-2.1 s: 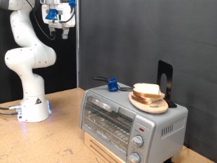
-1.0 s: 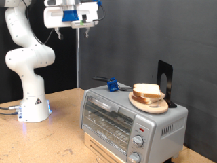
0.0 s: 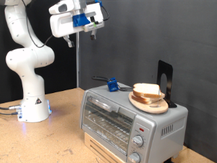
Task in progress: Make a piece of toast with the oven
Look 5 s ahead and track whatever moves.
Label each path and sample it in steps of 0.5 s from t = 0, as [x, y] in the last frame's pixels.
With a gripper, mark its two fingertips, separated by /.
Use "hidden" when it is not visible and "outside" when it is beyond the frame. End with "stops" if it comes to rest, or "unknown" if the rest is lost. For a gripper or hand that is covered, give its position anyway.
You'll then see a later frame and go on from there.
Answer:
glass oven door with handle: [106, 123] [106, 123] [106, 123] [106, 123] [106, 123] [105, 123] [103, 124] [100, 127] [93, 133] [89, 143] [84, 152]
gripper: [73, 46]/[92, 40] [78, 66]/[97, 61] [76, 82]/[96, 77] [77, 85]/[95, 77] [76, 100]/[94, 92] [77, 108]/[95, 101] [73, 110]/[91, 102] [64, 110]/[83, 103] [48, 120]/[70, 116] [40, 139]/[65, 136] [36, 150]/[61, 147]

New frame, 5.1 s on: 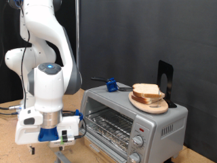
gripper: [35, 152]/[59, 150] [21, 158]/[46, 156] [38, 147]/[59, 136] [46, 122]/[64, 107] [54, 111]/[71, 94] [76, 90]/[85, 74] [88, 82]/[90, 68] [105, 64]/[102, 59] [109, 52]/[107, 47] [106, 58]/[105, 53] [107, 67]/[106, 62]

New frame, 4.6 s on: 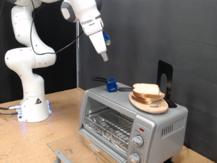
gripper: [106, 60]/[105, 55] [108, 70]/[107, 65] [109, 82]/[108, 76] [111, 86]/[109, 79] [113, 87]/[111, 80] [113, 86]/[112, 82] [113, 86]/[112, 81] [114, 87]/[112, 81] [113, 87]/[111, 79] stops

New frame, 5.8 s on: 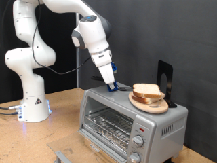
gripper: [112, 88]/[110, 81] [112, 86]/[111, 82] [113, 86]/[111, 82] [113, 85]/[111, 80] [114, 82]/[111, 76] [112, 86]/[109, 80] [112, 89]/[110, 82] [113, 89]/[111, 82] [113, 87]/[111, 81] stops

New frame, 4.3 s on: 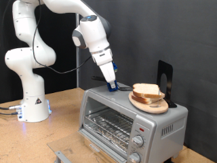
spatula with blue grip block: [115, 85] [115, 84] [115, 83] [116, 79] [117, 75] [117, 76] [117, 70] [115, 67] [101, 70] [88, 76] [86, 76]
gripper: [113, 87]/[111, 80] [113, 87]/[110, 81] [112, 86]/[111, 82] [116, 80]/[114, 76] [114, 76]/[112, 73] [114, 79]/[113, 75] [114, 73]/[115, 67] [111, 70]/[113, 64] [95, 74]/[99, 68] [80, 81]/[86, 74] [81, 79]/[85, 73]

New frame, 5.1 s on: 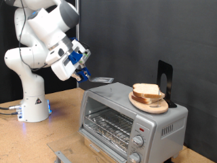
spatula with blue grip block: [86, 76] [86, 75] [89, 75] [95, 75] [101, 74] [105, 75] [109, 74] [110, 73] [114, 76] [122, 79] [130, 85]
gripper: [81, 79]/[85, 72] [81, 76]/[86, 70] [82, 76]/[87, 71] [90, 73]/[95, 69] [96, 74]/[101, 69] [100, 75]/[105, 71] [104, 74]/[109, 69] [105, 73]/[110, 68] [108, 76]/[113, 71] [116, 81]/[121, 75] [125, 87]/[129, 81]

